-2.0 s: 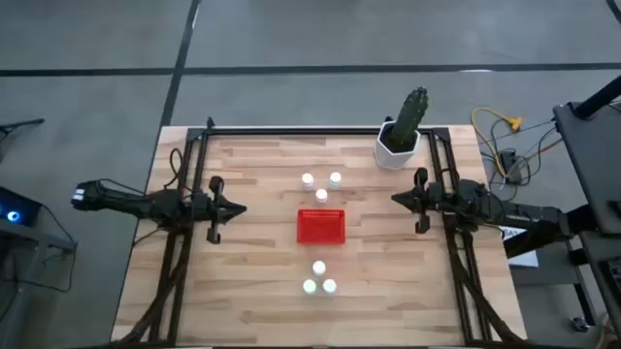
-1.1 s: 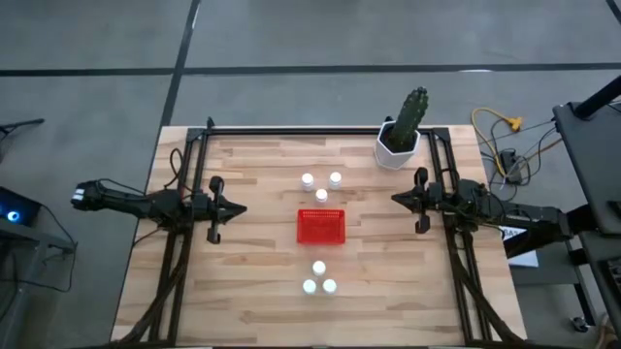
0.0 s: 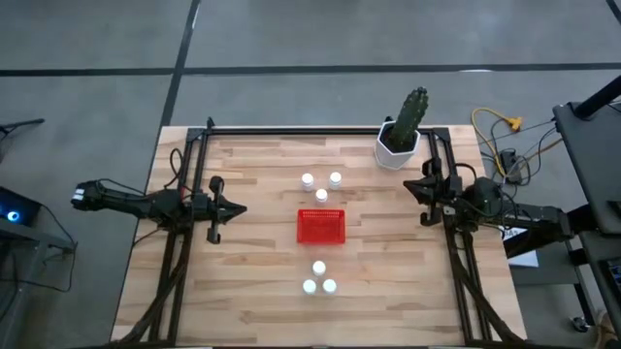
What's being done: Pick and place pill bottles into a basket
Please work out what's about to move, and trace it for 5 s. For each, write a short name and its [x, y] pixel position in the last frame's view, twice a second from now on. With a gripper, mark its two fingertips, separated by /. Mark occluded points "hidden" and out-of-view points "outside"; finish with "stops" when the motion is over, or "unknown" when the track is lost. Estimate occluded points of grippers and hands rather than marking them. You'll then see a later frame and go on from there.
robot's right gripper: [402, 183]/[402, 183] [386, 177]/[386, 177] [364, 168]/[364, 167] [349, 171]/[349, 171] [335, 170]/[336, 159] [335, 172]/[337, 158] [336, 174]/[338, 160] [337, 169]/[341, 149] [338, 170]/[342, 149] [334, 169]/[338, 151] [335, 177]/[337, 160]

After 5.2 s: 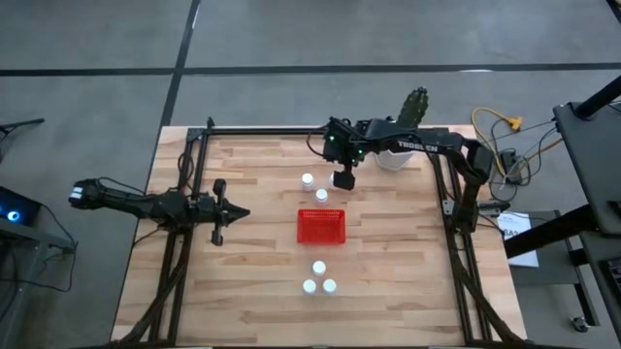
robot's right gripper: [334, 179]/[337, 161] [333, 184]/[335, 166] [333, 187]/[335, 169] [333, 189]/[335, 172] [332, 189]/[334, 173] [332, 188]/[334, 174] [332, 187]/[332, 180] [334, 177]/[334, 169] [329, 197]/[328, 188] [330, 221]/[329, 212] [330, 222]/[329, 214]

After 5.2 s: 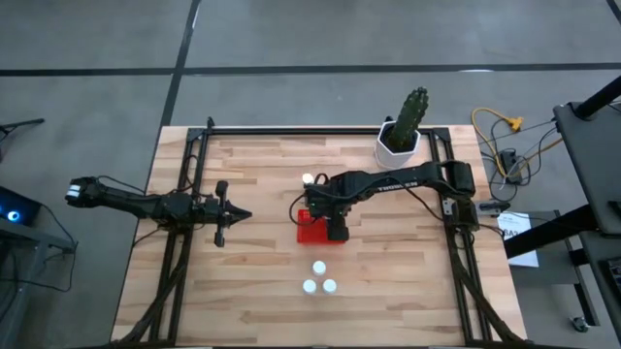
robot's right gripper: [329, 222]/[329, 214] [331, 223]/[331, 215] [330, 223]/[330, 215] [331, 224]/[330, 214] [331, 225]/[331, 214] [331, 227]/[331, 213] [331, 227]/[331, 213] [327, 223]/[326, 208] [325, 211]/[325, 196] [328, 185]/[328, 183] [339, 185]/[339, 185]

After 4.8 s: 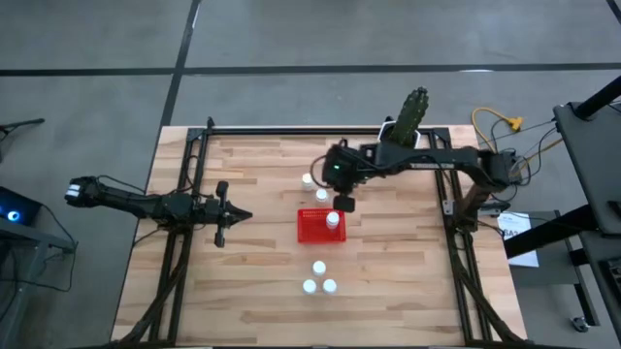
robot's left gripper: [253, 218]/[253, 218] [253, 218]/[253, 218] [253, 217]/[253, 217] [252, 221]/[252, 221] [257, 215]/[257, 219] [269, 190]/[271, 205] [285, 177]/[286, 193] [299, 178]/[299, 193] [309, 173]/[309, 188] [308, 165]/[309, 182] [308, 166]/[309, 183]
robot's right gripper: [332, 185]/[332, 185] [352, 199]/[352, 199] [377, 220]/[377, 220] [383, 223]/[383, 223] stops

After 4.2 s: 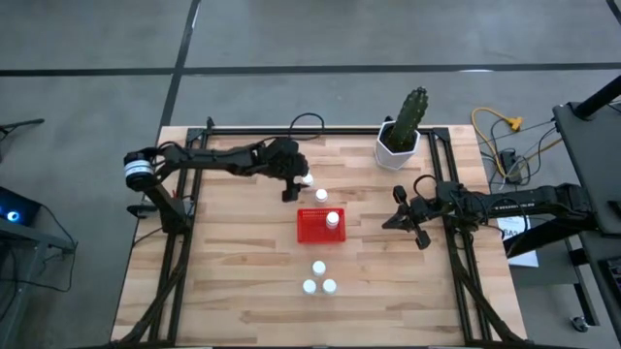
white pill bottle: [308, 182] [308, 182] [308, 182] [307, 182] [307, 181] [306, 181] [302, 182] [304, 195] [313, 216] [318, 217] [319, 217]
robot's left gripper: [309, 168]/[310, 184] [307, 166]/[307, 183] [311, 169]/[311, 186] [312, 169]/[313, 185] [310, 170]/[310, 186] [310, 175]/[310, 182] [304, 170]/[304, 178] [309, 195]/[306, 203] [321, 214]/[318, 222] stops

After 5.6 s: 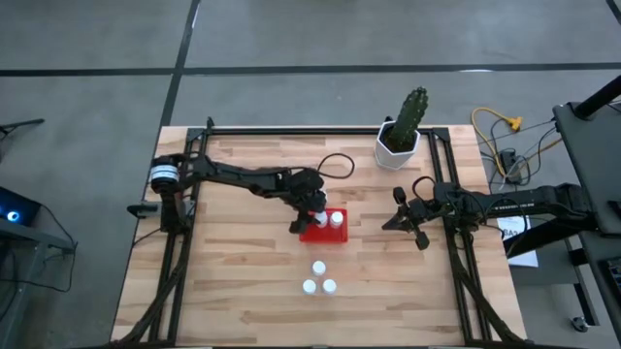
robot's left gripper: [325, 214]/[322, 221] [329, 211]/[325, 224] [329, 206]/[324, 220] [323, 190]/[321, 205] [321, 183]/[319, 198] [323, 179]/[321, 195] [292, 188]/[292, 204] [274, 193]/[274, 208] [260, 192]/[260, 207] stops
robot's right gripper: [382, 228]/[382, 228] [382, 229]/[382, 229] [382, 229]/[382, 229] [382, 229]/[382, 229] [382, 229]/[382, 229] [382, 229]/[382, 229] [379, 222]/[379, 222] [376, 213]/[376, 213] [374, 205]/[374, 205] [373, 192]/[373, 192] [367, 190]/[367, 190]

